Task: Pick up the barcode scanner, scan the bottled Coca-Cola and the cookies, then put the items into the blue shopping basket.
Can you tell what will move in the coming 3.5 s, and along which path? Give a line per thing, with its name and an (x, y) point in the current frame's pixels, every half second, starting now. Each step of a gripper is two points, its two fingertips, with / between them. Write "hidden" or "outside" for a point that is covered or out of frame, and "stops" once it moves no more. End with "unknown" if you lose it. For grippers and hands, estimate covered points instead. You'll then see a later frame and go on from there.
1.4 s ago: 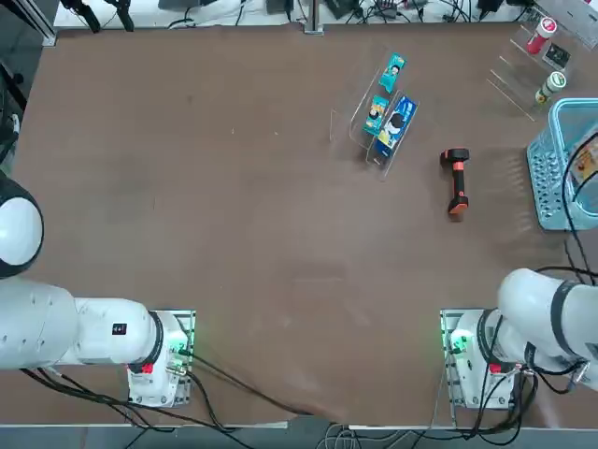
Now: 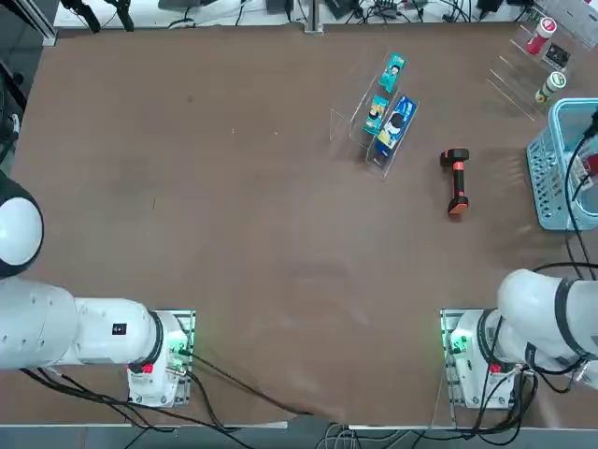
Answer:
right gripper: outside (573, 71)/(596, 69) (548, 55)/(580, 52) (526, 37)/(563, 34) (511, 23)/(547, 22) (498, 24)/(532, 24) (499, 27)/(534, 28) (499, 29)/(533, 30)

